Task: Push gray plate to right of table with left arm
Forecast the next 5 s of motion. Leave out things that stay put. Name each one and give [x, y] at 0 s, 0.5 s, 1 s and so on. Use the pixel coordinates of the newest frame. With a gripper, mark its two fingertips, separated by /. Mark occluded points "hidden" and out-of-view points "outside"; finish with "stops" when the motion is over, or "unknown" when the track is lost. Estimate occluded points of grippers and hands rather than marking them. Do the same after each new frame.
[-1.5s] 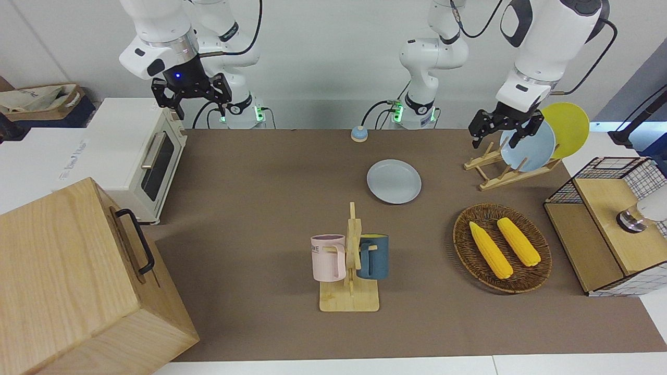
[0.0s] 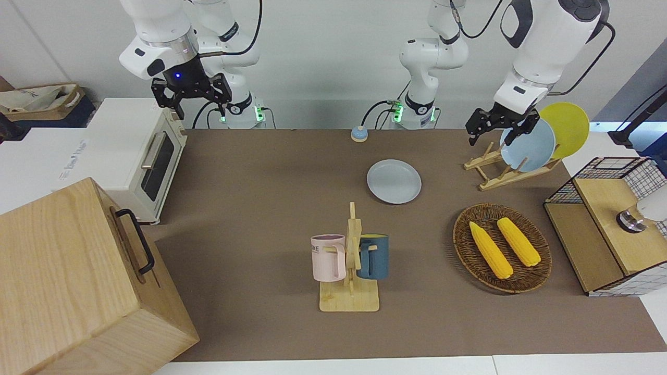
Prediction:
gray plate: [394, 181] [394, 181] [394, 181] [394, 181] [394, 181] [394, 181] [392, 181] [390, 181] [384, 181] [347, 181] [322, 185]
right gripper: [471, 145]/[508, 145] [455, 156]/[489, 158] [437, 169]/[467, 170] [413, 176]/[441, 179] [406, 178]/[434, 181] [407, 181]/[430, 184] [409, 182]/[423, 184] [411, 182]/[417, 183] [406, 182]/[410, 183] [369, 180]/[372, 181] [344, 182]/[347, 183]

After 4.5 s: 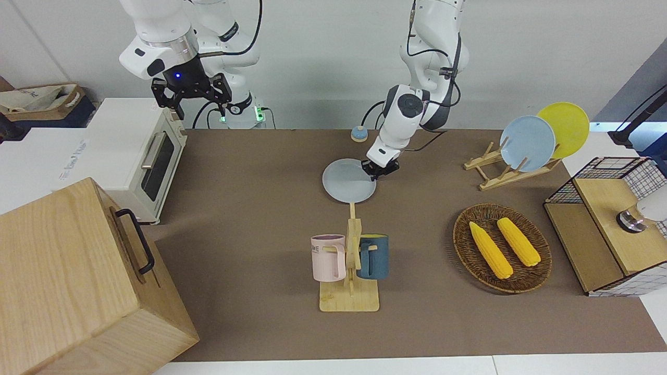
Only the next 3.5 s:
gray plate: [349, 180] [323, 184] [308, 185] [293, 186] stops
right gripper: [371, 180]/[374, 181] [345, 182]/[348, 183] [331, 183]/[334, 183] [316, 182]/[319, 183] [311, 183]/[319, 182] [309, 184]/[325, 182] [320, 177]/[347, 173] [340, 169]/[368, 167]

